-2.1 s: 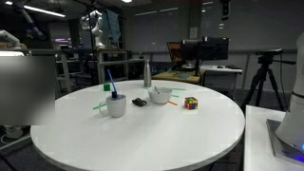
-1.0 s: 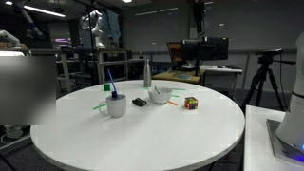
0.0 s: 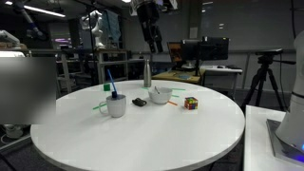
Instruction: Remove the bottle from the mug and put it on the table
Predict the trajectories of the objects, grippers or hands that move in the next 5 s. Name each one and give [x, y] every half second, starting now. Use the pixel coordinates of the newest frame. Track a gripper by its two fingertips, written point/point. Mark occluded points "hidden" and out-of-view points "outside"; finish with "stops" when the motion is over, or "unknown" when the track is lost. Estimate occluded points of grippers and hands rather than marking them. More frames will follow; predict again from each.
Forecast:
gripper: [161, 53]/[155, 54] [147, 63]/[138, 67] [132, 64]/[121, 67] [127, 63]/[115, 65] [127, 63]/[115, 66] [119, 67]/[106, 70] [120, 76]/[108, 80] [117, 83]/[104, 87] [118, 89]/[105, 93] [120, 89]/[107, 94] [120, 92]/[107, 97]

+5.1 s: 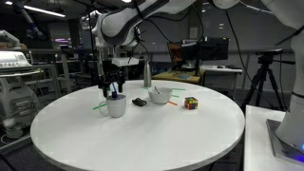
small teal bottle with dark cap: [115, 104] [115, 104] [113, 102] [111, 99] [108, 83] [110, 76] [109, 76] [117, 79] [125, 85] [127, 94] [129, 102]
gripper: [120, 93]/[107, 97] [117, 97]/[111, 99] [116, 97]/[112, 99] [113, 92]/[109, 93] [111, 76]/[107, 77] [113, 70]/[109, 71] [113, 69]/[108, 70] [120, 72]/[115, 73] [128, 78]/[122, 79] [129, 85]/[123, 86] [132, 95]/[126, 96]

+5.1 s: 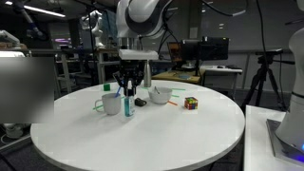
small teal bottle with dark cap: [130, 103] [134, 108] [137, 111] [140, 113] [144, 115] [148, 113] [150, 111] [144, 108] [141, 106] [141, 108] [143, 109]
gripper: [132, 96]/[127, 96] [138, 99]/[132, 100] [141, 103]/[135, 104] [143, 104]/[138, 105] [149, 105]/[145, 107] [151, 104]/[147, 106] [152, 102]/[148, 104] [147, 100]/[143, 101] [143, 98]/[139, 100] [144, 100]/[140, 101] [147, 102]/[143, 103]

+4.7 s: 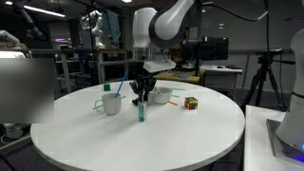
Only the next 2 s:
gripper: [145, 101]/[141, 102] [148, 103]/[143, 104] [150, 101]/[141, 105] [154, 84]/[138, 87] [157, 58]/[140, 59]

